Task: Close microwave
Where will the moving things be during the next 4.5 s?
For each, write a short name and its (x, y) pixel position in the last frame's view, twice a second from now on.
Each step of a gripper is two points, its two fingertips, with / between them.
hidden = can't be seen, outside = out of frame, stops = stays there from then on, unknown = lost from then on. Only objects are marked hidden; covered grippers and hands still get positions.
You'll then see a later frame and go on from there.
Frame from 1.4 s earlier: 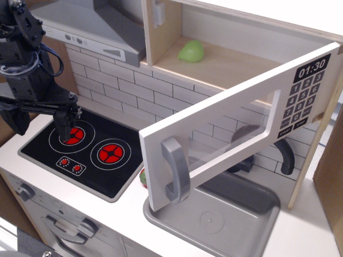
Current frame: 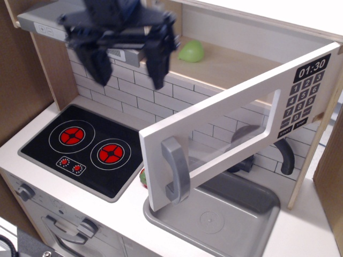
white toy microwave door: (242, 125) (242, 125) (242, 125) (240, 123) (232, 105) (228, 83) (230, 71) (233, 63) (236, 57) (238, 55)
black robot gripper: (103, 85)/(159, 89) (145, 120)/(201, 126) (187, 154)/(244, 163) (211, 182)/(266, 191) (184, 163)/(234, 169) (170, 131)/(213, 134) (172, 114)/(213, 115) (177, 102)/(216, 101) (182, 93)/(220, 91) (185, 87)/(223, 85)

